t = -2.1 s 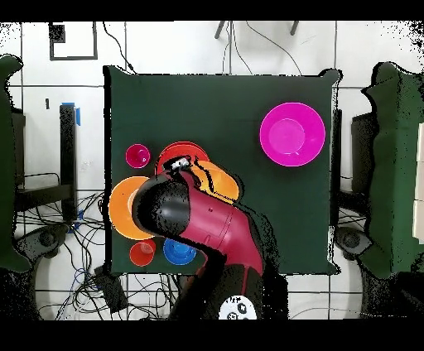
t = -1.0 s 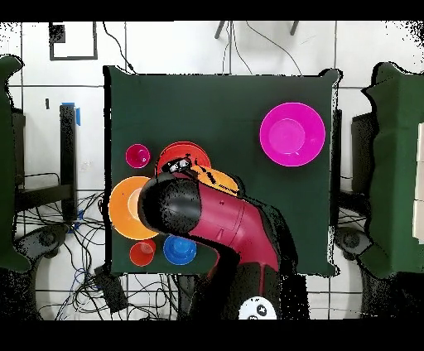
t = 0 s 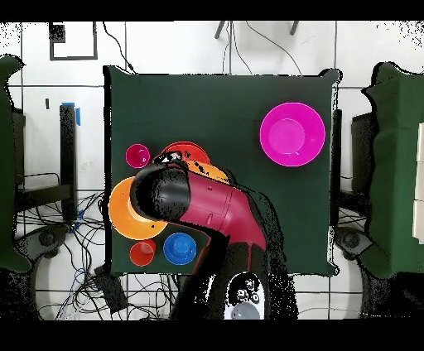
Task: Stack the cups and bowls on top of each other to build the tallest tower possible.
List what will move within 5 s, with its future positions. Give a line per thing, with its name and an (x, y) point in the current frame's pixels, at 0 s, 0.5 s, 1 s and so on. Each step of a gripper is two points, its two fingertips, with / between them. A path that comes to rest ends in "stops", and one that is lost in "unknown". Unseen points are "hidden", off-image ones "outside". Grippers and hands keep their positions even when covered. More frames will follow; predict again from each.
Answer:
light orange bowl: (195, 195) (192, 198) (189, 199) (188, 198) (186, 195) (187, 185) (188, 176) (189, 174) (189, 177) (187, 180) (187, 180)
gripper: (184, 166)/(184, 166) (179, 170)/(179, 170) (173, 171)/(173, 171) (168, 169)/(168, 169) (170, 164)/(170, 164) (172, 156)/(172, 156) (172, 146)/(172, 146) (175, 144)/(175, 144) (176, 148)/(176, 148) (173, 151)/(173, 151) (172, 151)/(172, 151)

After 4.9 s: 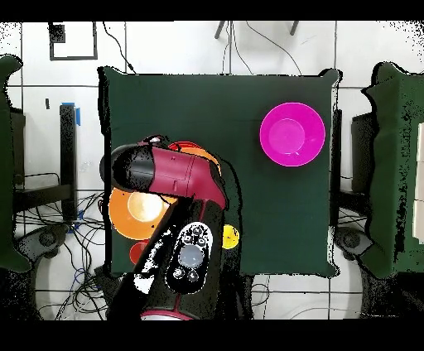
light orange bowl: (187, 180) (187, 179) (188, 179) (188, 179) (186, 172) stops
gripper: (172, 151)/(172, 151) (174, 149)/(174, 149) (172, 149)/(172, 149) (175, 152)/(177, 153) (174, 150)/(183, 161) (173, 149)/(182, 160) (168, 139)/(178, 151) (164, 136)/(175, 150) (181, 127)/(191, 142) (186, 125)/(196, 141) (182, 126)/(192, 141)

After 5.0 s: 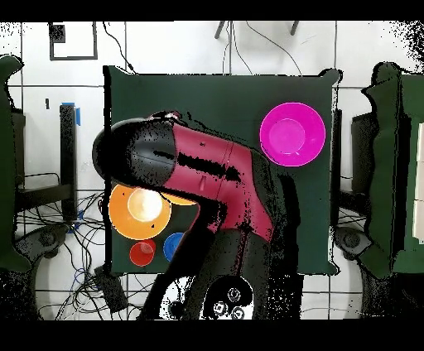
gripper: (183, 126)/(193, 141) (183, 128)/(194, 143) (183, 129)/(194, 144) (178, 130)/(188, 144) (164, 132)/(175, 146) (158, 130)/(169, 143) (160, 124)/(172, 137) (163, 125)/(175, 138) (172, 131)/(183, 144) (185, 132)/(194, 145) (183, 144)/(192, 156)

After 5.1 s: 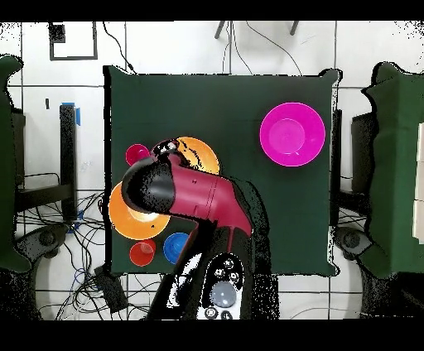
gripper: (181, 146)/(191, 158) (177, 158)/(187, 170) (176, 168)/(185, 179) (174, 176)/(183, 187) (173, 183)/(181, 195) (172, 190)/(181, 201) (172, 198)/(181, 209) (172, 207)/(180, 218) stops

